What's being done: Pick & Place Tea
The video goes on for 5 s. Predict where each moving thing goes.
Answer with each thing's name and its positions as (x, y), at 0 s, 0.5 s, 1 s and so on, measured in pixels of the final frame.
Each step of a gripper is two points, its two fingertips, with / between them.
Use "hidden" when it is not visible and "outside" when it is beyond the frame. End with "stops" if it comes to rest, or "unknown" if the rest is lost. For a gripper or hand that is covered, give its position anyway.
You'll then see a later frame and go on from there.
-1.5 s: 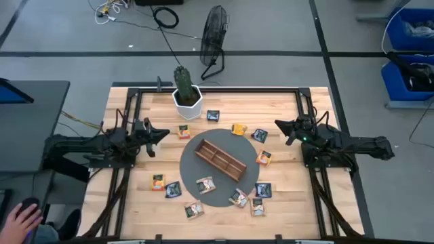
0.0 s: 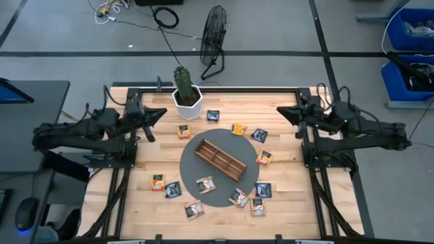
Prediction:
dark blue tea packet: (260, 136) (260, 136) (260, 136) (260, 136) (260, 136) (260, 136) (259, 134) (249, 113) (237, 85) (238, 81) (230, 85)
robot's left gripper: (169, 110)/(169, 110) (172, 115)/(173, 116) (172, 113)/(174, 118) (171, 112)/(174, 118) (171, 112)/(174, 117) (171, 112)/(174, 117) (171, 112)/(174, 117) (171, 111)/(174, 116) (177, 102)/(180, 108) (196, 96)/(199, 102) (219, 94)/(223, 102)
robot's right gripper: (275, 108)/(275, 108) (269, 129)/(271, 125) (267, 136)/(272, 127) (263, 135)/(266, 128) (261, 135)/(262, 128) (257, 135)/(259, 128) (259, 134)/(259, 133) (249, 113)/(249, 113) (239, 81)/(239, 81) (239, 80)/(239, 80) (232, 82)/(232, 82)

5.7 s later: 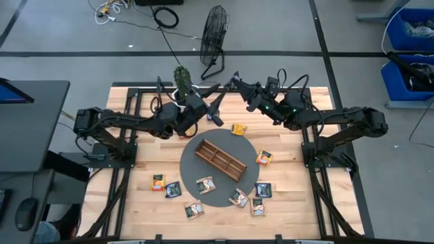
dark blue tea packet: (231, 82) (231, 83) (231, 84) (226, 90) (215, 112) (210, 138) hidden hidden hidden hidden hidden
robot's left gripper: (220, 84)/(226, 90) (222, 85)/(227, 91) (225, 86)/(225, 87) (218, 89)/(218, 89) (209, 111)/(209, 111) (211, 135)/(211, 135) (208, 140)/(208, 140) (211, 143)/(211, 143) (210, 144)/(210, 144) stops
robot's right gripper: (234, 81)/(234, 81) (234, 81)/(234, 81) (233, 82)/(233, 82) (240, 87)/(241, 83) (252, 100)/(254, 95) (251, 112)/(254, 108) (255, 116)/(256, 116) (252, 118)/(252, 118) stops

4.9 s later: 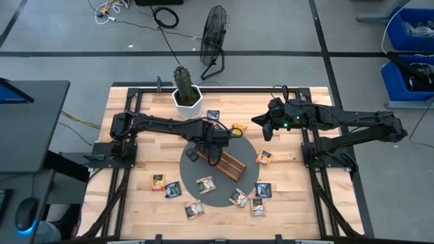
robot's left gripper: (209, 146)/(208, 146) (211, 143)/(207, 147) (214, 141)/(209, 146) (207, 124)/(206, 132) (180, 144)/(181, 151) (177, 165)/(179, 172) (169, 185)/(173, 193) (166, 188)/(171, 195) (167, 181)/(171, 189) (168, 188)/(171, 195) (167, 191)/(169, 197)
robot's right gripper: (252, 120)/(252, 120) (251, 121)/(251, 121) (251, 121)/(251, 121) (251, 121)/(252, 121) (252, 122)/(253, 122) (253, 125)/(253, 125) (252, 129)/(252, 128) stops

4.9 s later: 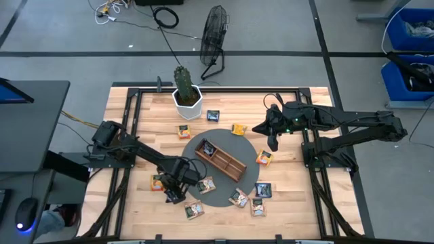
dark blue tea packet: (172, 194) (177, 194) hidden hidden (229, 115) (234, 110) (235, 111) (236, 108) (237, 110) (237, 115) (236, 120)
robot's left gripper: (166, 190)/(170, 197) (174, 192)/(174, 193) (185, 161)/(185, 161) (212, 127)/(213, 127) (225, 114)/(225, 114) (232, 110)/(232, 110) (231, 110)/(232, 110) (234, 108)/(234, 108) (235, 109)/(235, 109) (231, 115)/(234, 120) (218, 103)/(222, 112)
robot's right gripper: (253, 130)/(253, 130) (253, 131)/(253, 131) (253, 131)/(253, 131) (243, 125)/(243, 122) (237, 121)/(238, 114) (238, 120)/(239, 114) (246, 111)/(248, 105) (242, 114)/(243, 108) (242, 112)/(242, 111) (246, 108)/(246, 108) (240, 120)/(240, 120)

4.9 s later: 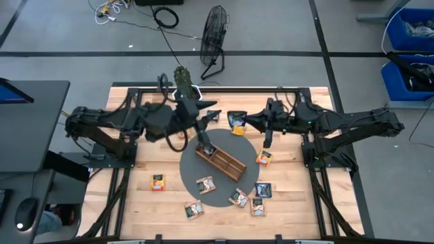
dark blue tea packet: (237, 119) (231, 123) (225, 129) (219, 135) (213, 142) (211, 144) (208, 146) stops
robot's left gripper: (218, 102)/(221, 110) (225, 109)/(228, 119) (230, 114)/(231, 122) (228, 125)/(228, 125) (215, 140)/(215, 140) (213, 151)/(213, 151) (209, 143)/(209, 143) (209, 147)/(208, 147) (207, 148)/(207, 148) (208, 148)/(208, 148) (210, 145)/(207, 149)
robot's right gripper: (242, 119)/(242, 119) (235, 123)/(235, 123) (235, 124)/(235, 124) (235, 129)/(235, 128) (242, 135)/(242, 129) (246, 138)/(246, 133) (245, 134)/(246, 131) (242, 135)/(243, 132) stops

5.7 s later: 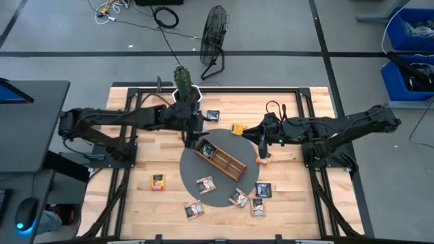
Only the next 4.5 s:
robot's left gripper: (211, 122)/(210, 133) (216, 117)/(214, 126) (219, 115)/(216, 123) (216, 115)/(214, 122) (215, 119)/(213, 125) (214, 121)/(214, 124) (211, 115)/(208, 122) (211, 113)/(208, 122) (212, 115)/(209, 121) (210, 119)/(210, 119)

